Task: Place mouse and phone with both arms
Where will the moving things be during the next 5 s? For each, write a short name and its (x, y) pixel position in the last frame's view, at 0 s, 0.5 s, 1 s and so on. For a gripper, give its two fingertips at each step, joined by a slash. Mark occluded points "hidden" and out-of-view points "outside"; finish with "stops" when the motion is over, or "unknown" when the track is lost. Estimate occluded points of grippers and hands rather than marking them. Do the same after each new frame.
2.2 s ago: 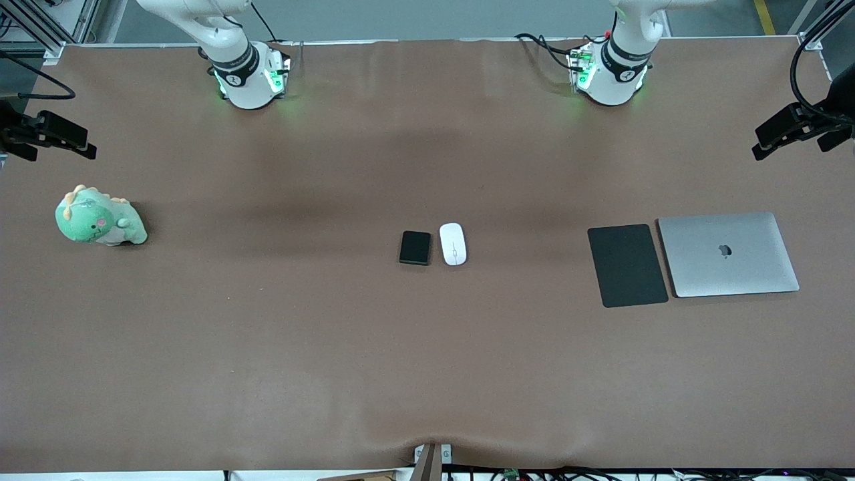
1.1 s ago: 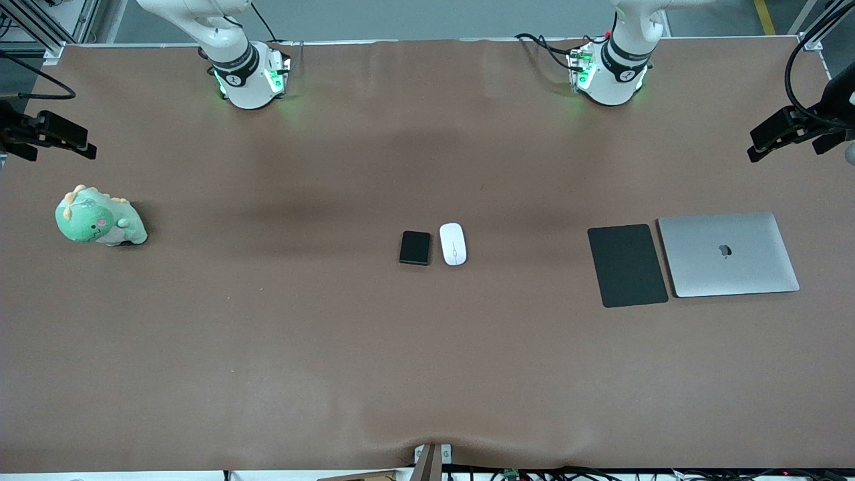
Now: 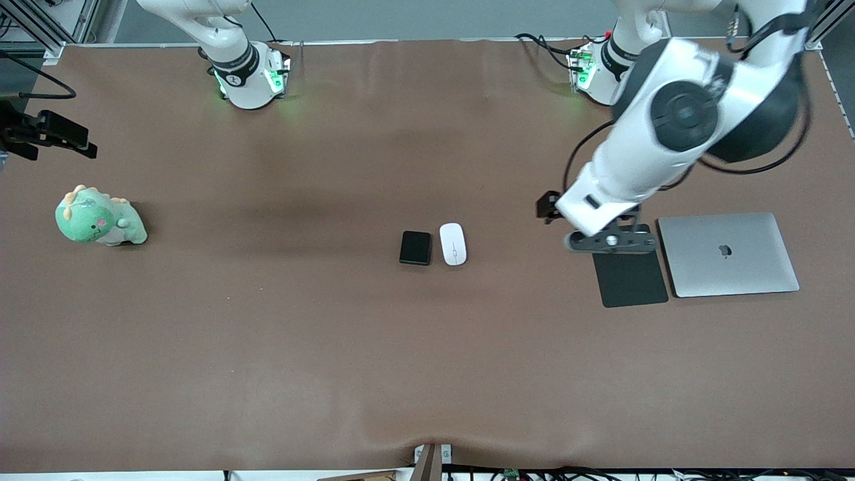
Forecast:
robot's left gripper: (550, 220)/(599, 221) (486, 243)/(527, 238) (458, 243)/(498, 238) (445, 247)/(482, 243) (445, 245)/(480, 241) (439, 245)/(473, 238) (437, 246)/(471, 240) (437, 244)/(469, 238) (441, 242)/(464, 236) (452, 248)/(474, 243) (538, 260)/(565, 257)
robot's right gripper: (40, 155)/(94, 153) (41, 155)/(95, 153) (41, 155)/(95, 153) (40, 155)/(94, 153) (36, 152)/(90, 150) (34, 156)/(88, 155) (61, 206)/(115, 202) (97, 236)/(147, 230) (169, 274)/(215, 265) (197, 276)/(240, 266) (215, 265)/(254, 255)

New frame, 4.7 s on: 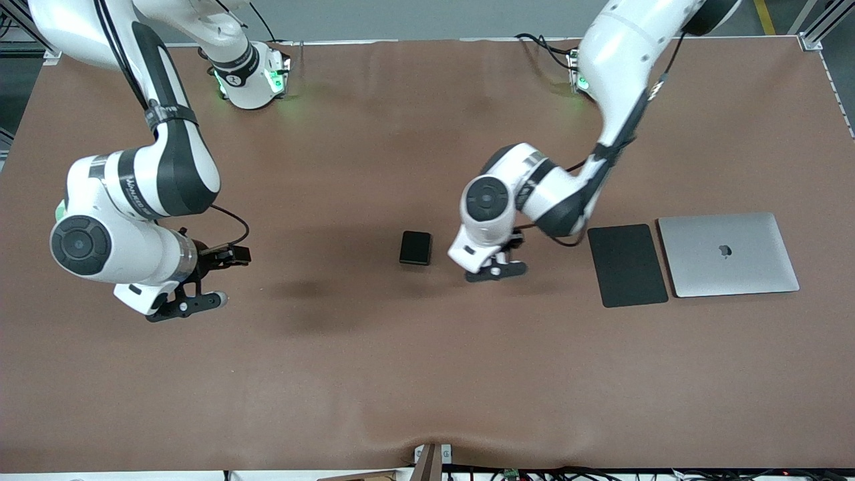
robot's left gripper: (476, 253)/(499, 249) (573, 262)/(600, 261) (620, 260)/(645, 259) (610, 250)/(633, 249) (614, 253)/(637, 252) (612, 257)/(634, 256) (621, 260)/(643, 259) (621, 260)/(643, 259) (618, 262)/(647, 260) (628, 274)/(665, 272) (659, 270)/(705, 266)
robot's right gripper: (201, 271)/(243, 261) (226, 261)/(265, 253) (285, 250)/(325, 245) (328, 251)/(367, 249) (365, 257)/(403, 258) (394, 252)/(429, 254) (394, 256)/(428, 258) (395, 257)/(429, 260) (395, 255)/(428, 260) (400, 256)/(427, 260) (396, 266)/(424, 271)

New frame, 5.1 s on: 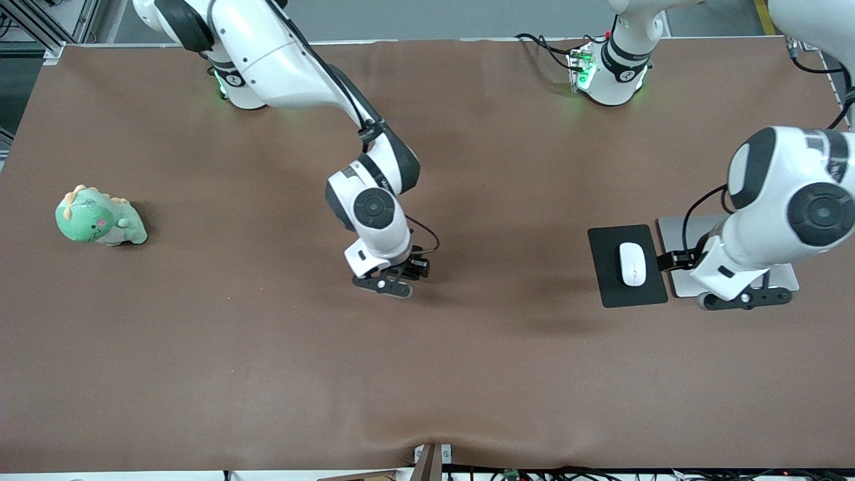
small black phone: (407, 261) (335, 274) (242, 275) (172, 271) (171, 265) (173, 251) (176, 247) stops
robot's left gripper: (666, 268)/(713, 262) (709, 256)/(764, 247) (727, 211)/(788, 200) (716, 190)/(777, 180) (702, 155)/(764, 148) (710, 138)/(768, 133) (732, 135)/(791, 131) (729, 135)/(788, 132) stops
robot's right gripper: (389, 270)/(417, 275) (314, 286)/(346, 290) (222, 290)/(255, 292) (155, 287)/(188, 286) (156, 280)/(185, 278) (157, 263)/(184, 262) (160, 257)/(187, 257) (159, 255)/(191, 254) (148, 268)/(183, 266) (122, 254)/(163, 251) (77, 191)/(127, 187)

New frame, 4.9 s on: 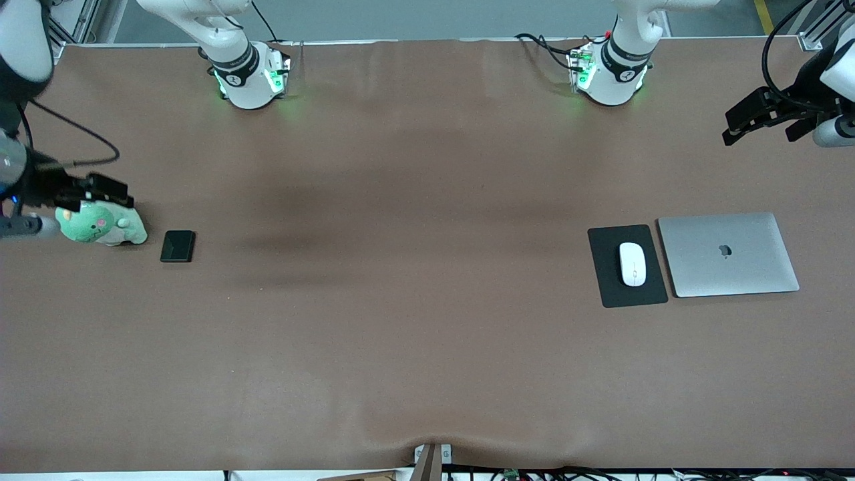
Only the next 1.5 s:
robot's right gripper: (82, 207)/(131, 204) (55, 168)/(106, 166) (46, 167)/(98, 166) (43, 167)/(95, 166)

